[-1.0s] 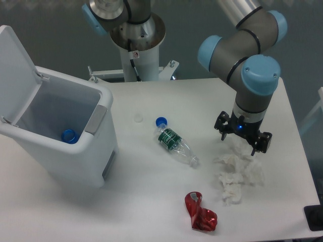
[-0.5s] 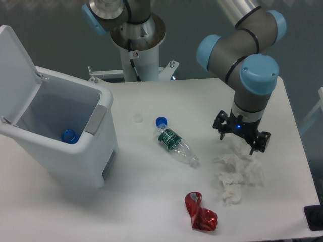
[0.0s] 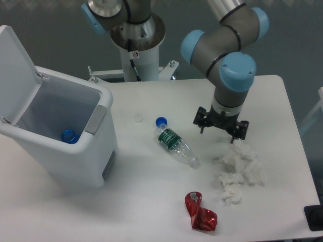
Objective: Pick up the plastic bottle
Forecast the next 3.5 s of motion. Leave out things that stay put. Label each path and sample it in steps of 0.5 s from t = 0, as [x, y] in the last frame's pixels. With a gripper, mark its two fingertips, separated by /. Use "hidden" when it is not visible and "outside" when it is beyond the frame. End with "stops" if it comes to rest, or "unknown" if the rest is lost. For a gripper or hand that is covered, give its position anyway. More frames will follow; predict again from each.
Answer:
clear plastic bottle with green label: [176, 145] [176, 145] [176, 145] [176, 145] [176, 145] [181, 139] [184, 140] [185, 142]
gripper: [231, 140]/[204, 130] [209, 141]/[182, 140] [207, 146]/[182, 151] [202, 153]/[177, 160] [200, 152]/[176, 159] [195, 155]/[180, 159] [192, 156]/[183, 159] [201, 164]/[195, 166]

